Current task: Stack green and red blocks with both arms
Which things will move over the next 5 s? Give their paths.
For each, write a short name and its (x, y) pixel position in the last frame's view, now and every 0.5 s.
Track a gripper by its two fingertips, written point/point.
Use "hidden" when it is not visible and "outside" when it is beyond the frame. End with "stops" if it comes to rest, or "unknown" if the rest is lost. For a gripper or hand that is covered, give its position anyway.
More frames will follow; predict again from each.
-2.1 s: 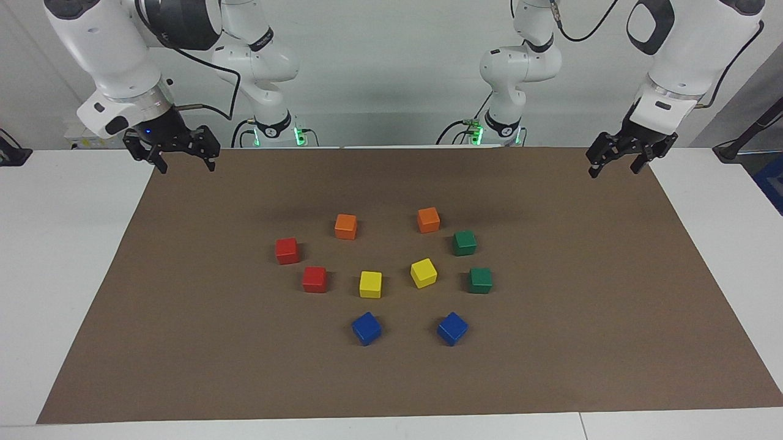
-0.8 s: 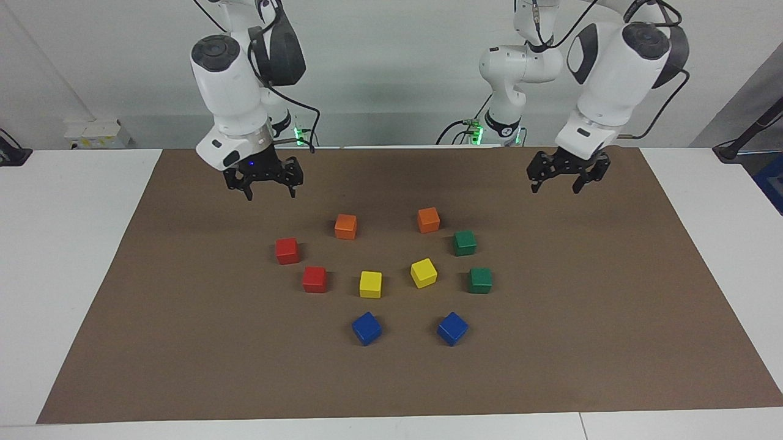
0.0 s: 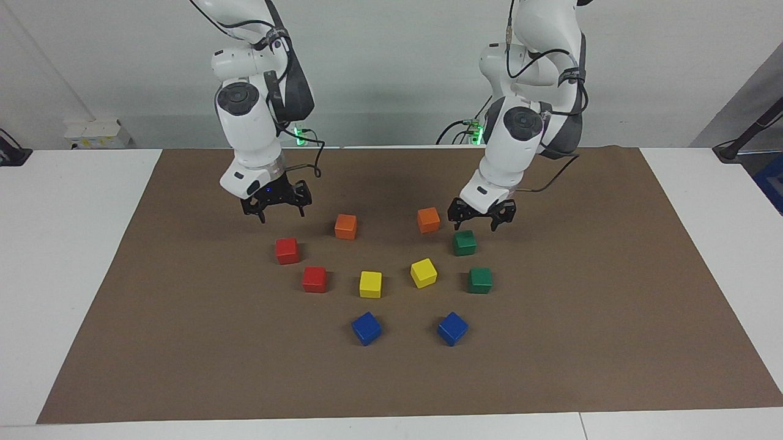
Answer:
red block: (288, 251) (288, 251) (288, 251) (287, 251) (285, 252) (253, 257) (214, 262) stops
green block: (464, 243) (464, 243) (464, 243) (465, 244) (494, 245) (567, 240) (609, 239) (607, 245) stops
robot's left gripper: (458, 228)/(492, 229) (453, 238)/(484, 235) (446, 245)/(476, 241) (452, 247)/(469, 245) (472, 250)/(490, 247) (562, 243)/(580, 241) (604, 238)/(622, 236) (596, 245)/(613, 243) (597, 247)/(614, 245) (597, 248)/(613, 247) (599, 245)/(630, 243)
robot's right gripper: (265, 220)/(301, 215) (266, 235)/(300, 229) (266, 248)/(300, 242) (265, 257)/(299, 251) (272, 259)/(297, 254) (252, 263)/(272, 260) (198, 268)/(219, 267) (197, 267)/(218, 266) (199, 267)/(219, 266) (193, 266)/(223, 264) (177, 247)/(216, 244)

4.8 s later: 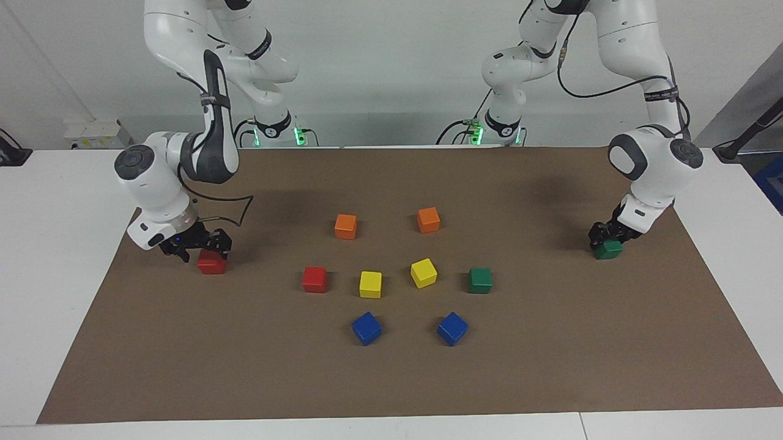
red block: (314, 280) (314, 280) (314, 280) (314, 280) (314, 280) (313, 280) (292, 271) (232, 250) (200, 245) stops
green block: (480, 280) (480, 280) (480, 280) (480, 280) (480, 280) (480, 281) (489, 281) (546, 264) (609, 240) (634, 230) (624, 235)
robot's left gripper: (594, 248)/(619, 245) (604, 241)/(637, 240) (535, 252)/(571, 253) (479, 270)/(515, 274) (471, 278)/(506, 283) (466, 280)/(499, 286) (472, 282)/(492, 285) (538, 265)/(559, 266) (599, 242)/(619, 241) (620, 236)/(637, 233) (607, 240)/(624, 237)
robot's right gripper: (185, 256)/(221, 254) (210, 246)/(250, 245) (292, 261)/(329, 262) (292, 271)/(328, 274) (295, 275)/(329, 279) (296, 275)/(329, 279) (292, 274)/(311, 276) (219, 241)/(242, 241) (189, 243)/(211, 243) (193, 246)/(215, 245) (196, 249)/(217, 248)

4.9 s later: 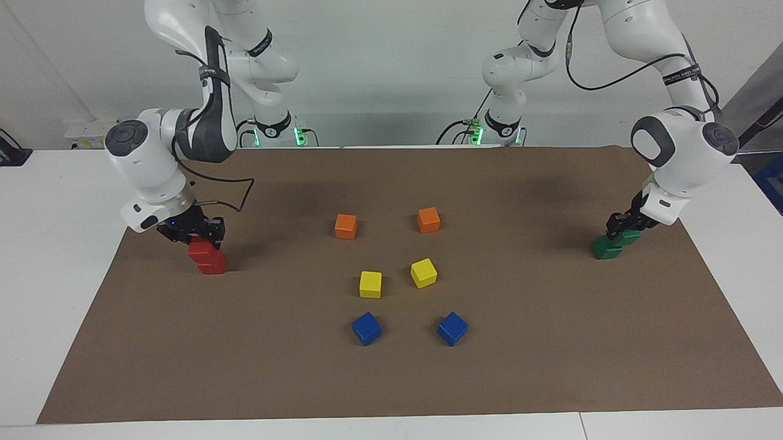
robot's left gripper: (608, 239)/(626, 237) (602, 242)/(620, 240) (603, 242)/(620, 240) (604, 241)/(623, 240) (601, 238)/(633, 237) (616, 234)/(649, 232) (629, 214)/(666, 211) (618, 186)/(657, 182) (602, 182)/(639, 179) (596, 173)/(635, 171) (595, 173)/(635, 171)
robot's right gripper: (196, 248)/(217, 248) (193, 249)/(214, 249) (196, 249)/(216, 249) (197, 249)/(217, 250) (196, 249)/(216, 249) (196, 249)/(216, 249) (188, 247)/(222, 247) (182, 244)/(219, 243) (186, 180)/(226, 177) (176, 163)/(220, 160) (173, 175)/(217, 173)

